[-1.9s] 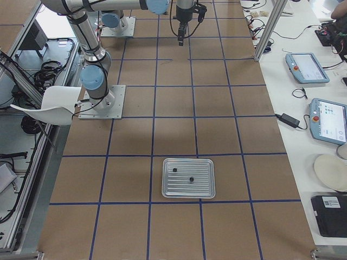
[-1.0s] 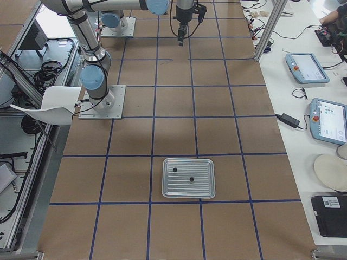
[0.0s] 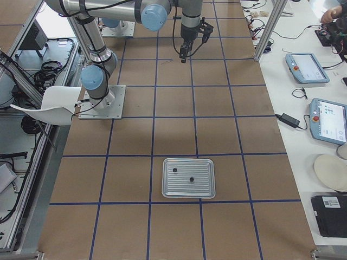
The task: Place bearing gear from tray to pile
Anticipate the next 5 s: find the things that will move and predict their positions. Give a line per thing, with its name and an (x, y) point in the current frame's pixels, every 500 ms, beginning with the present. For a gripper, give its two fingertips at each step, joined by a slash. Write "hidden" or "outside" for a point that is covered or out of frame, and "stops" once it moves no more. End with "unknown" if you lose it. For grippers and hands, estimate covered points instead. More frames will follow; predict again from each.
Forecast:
small black bearing gear: (191, 179) (191, 179) (191, 179) (191, 179) (191, 179) (191, 179) (191, 179) (191, 179) (191, 179) (191, 178) (192, 169)
robot's right gripper: (189, 51)/(184, 62) (190, 78)/(184, 92) (190, 116)/(185, 132) (191, 145)/(188, 162) (195, 161)/(193, 178) (197, 168)/(194, 182) (197, 172)/(195, 184) (196, 173)/(194, 183) (195, 174)/(194, 183) (192, 175)/(191, 179) (191, 169)/(190, 173)

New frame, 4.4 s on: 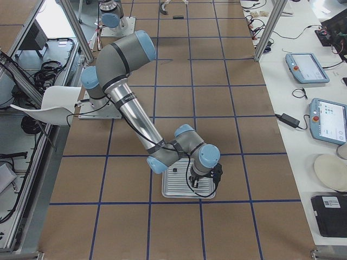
small black bearing gear: (191, 179) (189, 175) (202, 143) (201, 105) (197, 68) (191, 54) (183, 53) (178, 52) hidden hidden hidden
robot's right gripper: (193, 176)/(192, 181) (190, 172)/(190, 176) (202, 142)/(201, 146) (210, 92)/(209, 95) (202, 60)/(201, 62) (190, 49)/(189, 51) (179, 48)/(178, 50) (182, 48)/(180, 53) (195, 49)/(192, 59) (203, 67)/(202, 79) (198, 98)/(199, 112)

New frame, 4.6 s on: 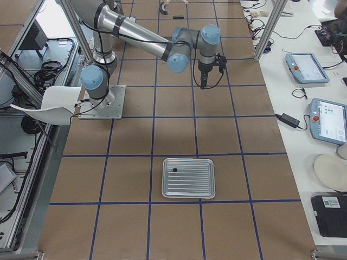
small black bearing gear: hidden hidden (178, 52) (178, 52) (178, 52) (178, 52) (178, 52) (178, 52) (180, 41) (182, 29) (184, 17)
small black bearing gear: (175, 170) (175, 170) (175, 170) (175, 170) (175, 170) (175, 170) (175, 170) (175, 170) (181, 154) (188, 137) (195, 119)
robot's left gripper: outside outside/(183, 2) (177, 7)/(179, 13) (174, 27)/(176, 34) (176, 40)/(178, 47) (177, 46)/(179, 54) (177, 48)/(179, 55) (177, 51)/(178, 54) (179, 48)/(180, 50) (182, 36)/(183, 38) (183, 17)/(183, 19)
robot's right gripper: (203, 75)/(202, 87) (195, 108)/(195, 123) (184, 140)/(186, 157) (182, 156)/(183, 172) (181, 162)/(182, 177) (177, 164)/(178, 177) (176, 165)/(176, 176) (175, 167)/(176, 174) (173, 169)/(173, 173) (176, 165)/(176, 169) (194, 122)/(194, 125)

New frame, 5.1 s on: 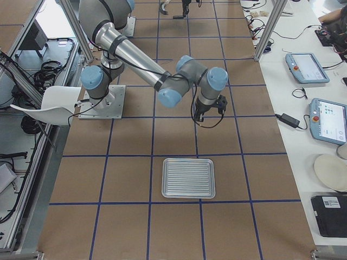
small black bearing gear: (196, 118) (193, 87) (190, 56) (186, 50) (183, 51) (180, 51) stops
robot's left gripper: (182, 15)/(183, 17) (180, 8)/(180, 10) (179, 7)/(179, 10) (181, 4)/(181, 11) outside/(190, 3) outside/(196, 3) (189, 8)/(191, 16) (181, 31)/(182, 40) (177, 44)/(179, 52) (177, 48)/(178, 55) (178, 49)/(179, 56)
robot's right gripper: (196, 116)/(196, 120) (198, 72)/(197, 75) (192, 50)/(190, 52) (184, 46)/(183, 48) (180, 48)/(178, 52) (191, 42)/(187, 51) (194, 44)/(191, 55) (190, 46)/(187, 57) (188, 46)/(185, 57) (187, 45)/(184, 56) (186, 43)/(183, 55)

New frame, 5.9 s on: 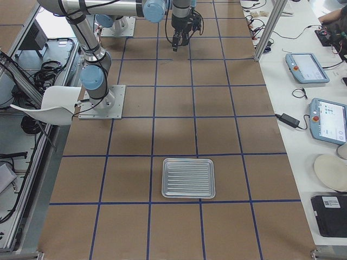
robot's left gripper: (182, 44)/(183, 46) (186, 21)/(187, 23) (183, 8)/(183, 10) (183, 3)/(183, 5) (182, 3)/(182, 5) (179, 5)/(180, 7) (180, 6)/(180, 7) (180, 1)/(181, 7) outside outside outside

